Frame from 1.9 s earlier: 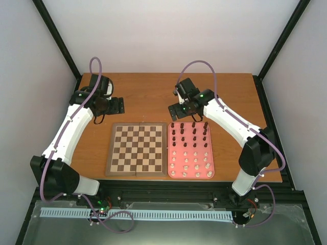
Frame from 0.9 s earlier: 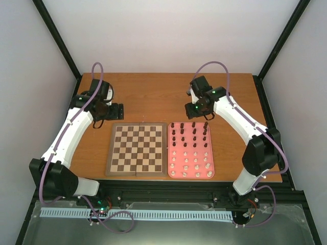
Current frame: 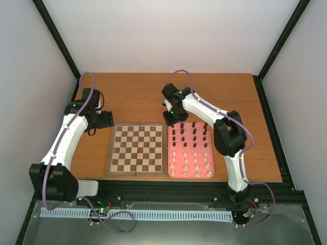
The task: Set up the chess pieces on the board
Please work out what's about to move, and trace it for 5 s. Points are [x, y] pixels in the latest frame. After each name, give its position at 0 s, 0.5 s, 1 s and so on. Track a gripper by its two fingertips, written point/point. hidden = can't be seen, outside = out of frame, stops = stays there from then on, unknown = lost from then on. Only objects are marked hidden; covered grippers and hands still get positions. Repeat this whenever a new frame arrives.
dark chess piece: [173, 125] [173, 125] [173, 125] [173, 125] [171, 118] hidden hidden hidden hidden [135, 132] [135, 132]
robot's left gripper: [93, 126]/[112, 123] [94, 127]/[112, 123] [94, 127]/[112, 124] [94, 127]/[112, 124] [94, 126]/[112, 123] [85, 115]/[103, 108] [79, 112]/[98, 103] [79, 115]/[98, 106] [79, 115]/[98, 107] [82, 114]/[101, 108] [114, 127]/[129, 126]
robot's right gripper: [167, 125]/[175, 122] [170, 126]/[176, 124] [170, 127]/[175, 126] [172, 126]/[173, 125] [171, 120]/[172, 119] [148, 117]/[149, 117] [135, 131]/[137, 131] [135, 133]/[136, 132] [131, 136]/[139, 131] [133, 128]/[144, 121] [175, 119]/[187, 116]

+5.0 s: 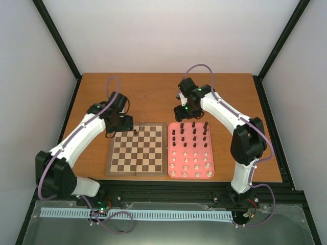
dark chess piece: [135, 132] [135, 132] [135, 132] [135, 132] hidden [135, 132] hidden hidden hidden [119, 128] [119, 128]
robot's left gripper: [116, 128]/[131, 127] [129, 132]/[140, 131] [133, 131]/[140, 130] [134, 132]/[138, 132] [133, 135]/[137, 135] [135, 133]/[137, 133] [135, 131]/[136, 131] [122, 128]/[123, 128] [118, 128]/[119, 128] stops
robot's right gripper: [176, 119]/[189, 117] [184, 116]/[196, 114] [185, 115]/[197, 113] [185, 116]/[197, 114] stops

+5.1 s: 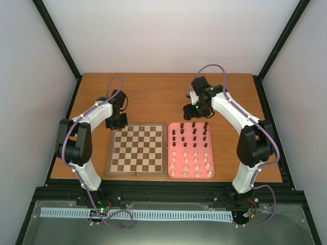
dark chess piece: [182, 126] [182, 126] [182, 126] [182, 126] [182, 126] [182, 126] [182, 126] [174, 118] hidden [143, 134] [144, 137]
robot's left gripper: [117, 128]/[120, 127] [114, 127]/[122, 126] [112, 118]/[123, 117] [111, 118]/[122, 116] [110, 117]/[122, 116] [110, 117]/[122, 116] [110, 117]/[121, 116] [107, 115]/[120, 114] [92, 123]/[104, 117] stops
robot's right gripper: [185, 118]/[197, 116] [185, 120]/[198, 118] [182, 123]/[194, 121] [177, 124]/[188, 122] [177, 124]/[184, 123] [178, 126]/[184, 125] [181, 126]/[183, 125] [177, 120]/[179, 119] [149, 121]/[150, 120] [142, 134]/[144, 133] [143, 137]/[147, 135]

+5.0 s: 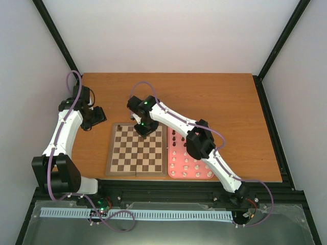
robot's left gripper: [92, 124]/[104, 119] [94, 123]/[105, 118] [128, 122]/[140, 122] [137, 132]/[147, 132] [140, 136]/[147, 137] [142, 138]/[147, 138] [144, 138]/[146, 138] [137, 133]/[138, 133] [119, 134]/[120, 134] stops
robot's right gripper: [143, 137]/[147, 135] [141, 133]/[151, 127] [175, 119]/[187, 115] [182, 120]/[194, 117] stops

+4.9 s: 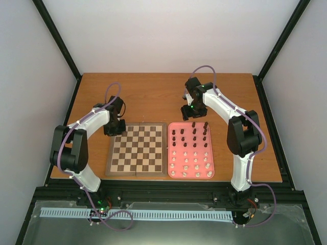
robot's left gripper: [117, 134]/[119, 134] [117, 134]/[119, 134] [117, 135]/[119, 135] [115, 135]/[120, 135] [110, 122]/[122, 121] [152, 125]/[163, 127] [167, 129]/[175, 132] [169, 137]/[176, 140] [170, 140]/[177, 142] [172, 140]/[176, 142] [174, 137]/[178, 139]
robot's right gripper: [184, 120]/[195, 117] [184, 120]/[195, 117] [184, 120]/[195, 117] [183, 120]/[195, 118] [183, 120]/[195, 117] [184, 112]/[198, 110] [197, 104]/[212, 103] [200, 107]/[215, 106] stops

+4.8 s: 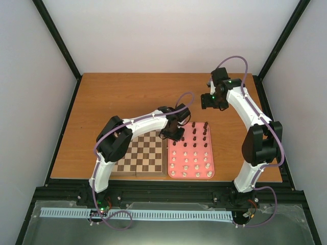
dark chess piece: hidden [174, 138] [175, 137] hidden [126, 125] [124, 125] [125, 126] stops
robot's left gripper: [173, 138]/[177, 139] [174, 138]/[177, 139] [175, 137]/[175, 138] [167, 123]/[168, 123] [128, 125]/[129, 125] [122, 124]/[123, 124] [124, 126]/[124, 126] [125, 127]/[125, 127] [123, 127]/[126, 127] [122, 120]/[127, 120] [159, 126]/[165, 128]

